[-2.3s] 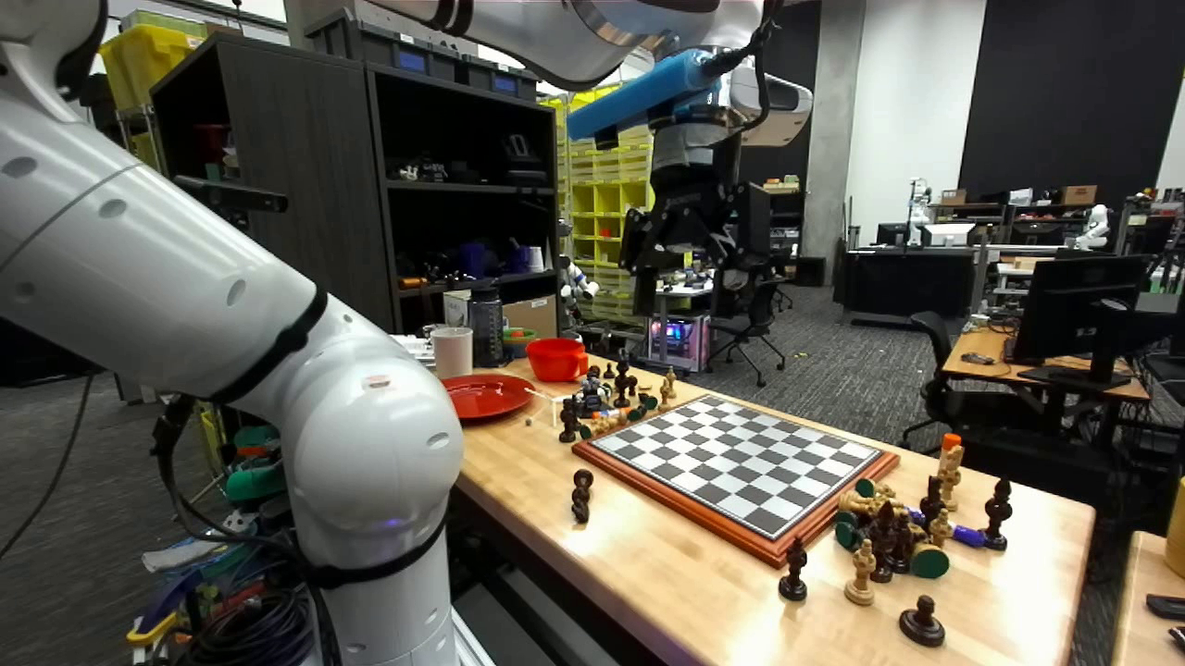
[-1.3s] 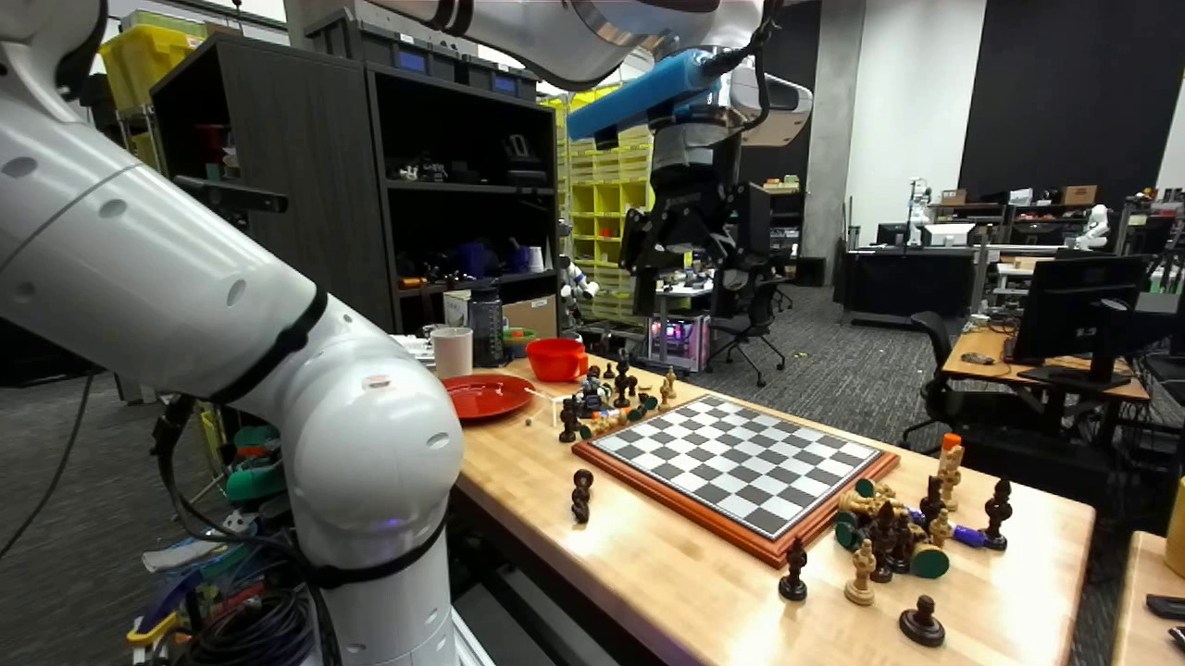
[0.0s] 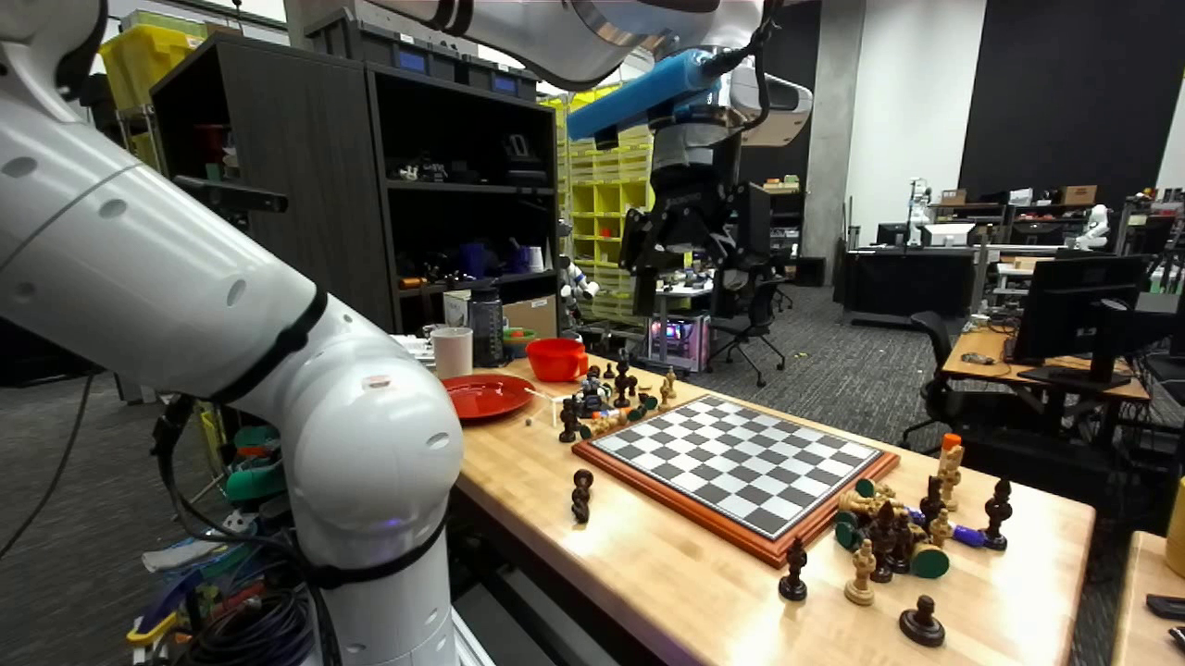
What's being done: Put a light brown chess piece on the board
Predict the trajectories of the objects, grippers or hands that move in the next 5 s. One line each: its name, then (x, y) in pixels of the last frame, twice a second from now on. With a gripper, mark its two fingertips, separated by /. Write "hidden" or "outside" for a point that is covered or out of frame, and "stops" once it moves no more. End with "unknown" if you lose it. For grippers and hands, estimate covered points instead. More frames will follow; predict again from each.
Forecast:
gripper: (721, 324)/(648, 321) (689, 330)/(625, 320) (680, 313)/(626, 300) (696, 307)/(641, 295) (697, 307)/(642, 295) (733, 301)/(676, 291) (798, 284)/(735, 277) (806, 284)/(742, 278) (852, 288)/(786, 282) (929, 316)/(859, 307) (952, 324)/(880, 315)

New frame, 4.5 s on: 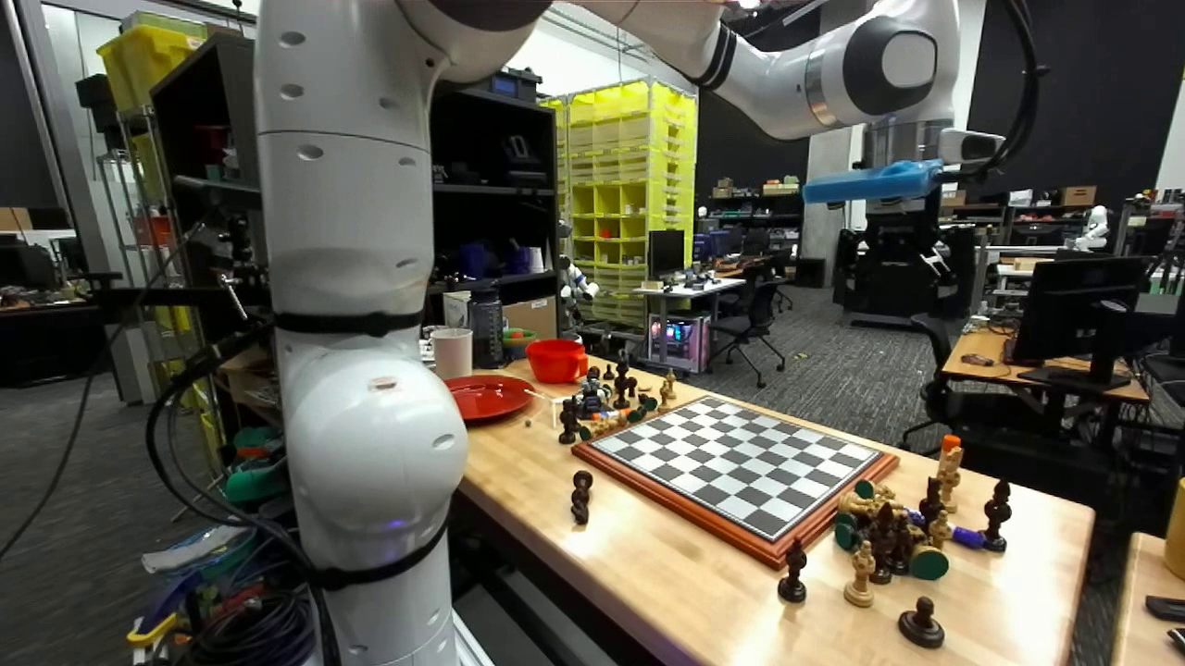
gripper: (935, 317)/(864, 309) (952, 324)/(880, 316) (958, 367)/(888, 355) (999, 401)/(926, 387) (1031, 419)/(955, 404) (1029, 434)/(954, 413) (1023, 446)/(950, 422) (1013, 459)/(943, 432) (988, 465)/(952, 450) (959, 463)/(950, 459) (959, 442)/(948, 438)

